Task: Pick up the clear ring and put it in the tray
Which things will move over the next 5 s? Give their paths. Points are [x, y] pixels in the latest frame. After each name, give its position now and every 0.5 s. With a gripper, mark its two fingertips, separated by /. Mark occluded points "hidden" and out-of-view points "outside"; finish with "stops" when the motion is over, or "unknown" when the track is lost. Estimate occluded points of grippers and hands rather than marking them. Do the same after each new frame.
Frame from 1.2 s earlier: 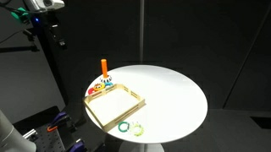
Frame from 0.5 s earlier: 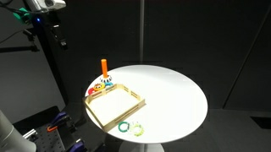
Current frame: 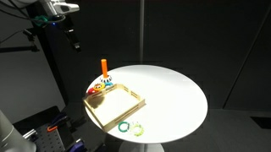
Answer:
gripper: [80, 53]/[76, 50] [91, 61]/[85, 57] [95, 64]/[89, 60] [100, 73]/[96, 67] [105, 86]/[102, 78] [105, 87]/[103, 79] [114, 97]/[112, 87] [122, 110]/[120, 98] [122, 113]/[121, 100] [126, 124]/[126, 109] [133, 131]/[131, 116]

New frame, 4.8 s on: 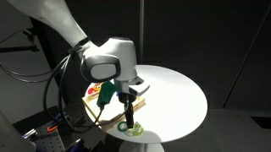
clear plastic ring: [133, 128] [133, 128] [133, 128] [133, 129] [133, 129] [133, 129] [136, 121] [135, 106] [126, 99] [119, 101] [117, 108]
gripper: [130, 128]/[129, 114] [135, 133]/[133, 119] [134, 136]/[133, 122] [133, 140]/[133, 125] [133, 141]/[132, 127] [134, 137]/[133, 130] [137, 128]/[137, 124] [137, 111]/[136, 108] [128, 103]/[127, 101] [120, 106]/[119, 104] [118, 112]/[117, 110]

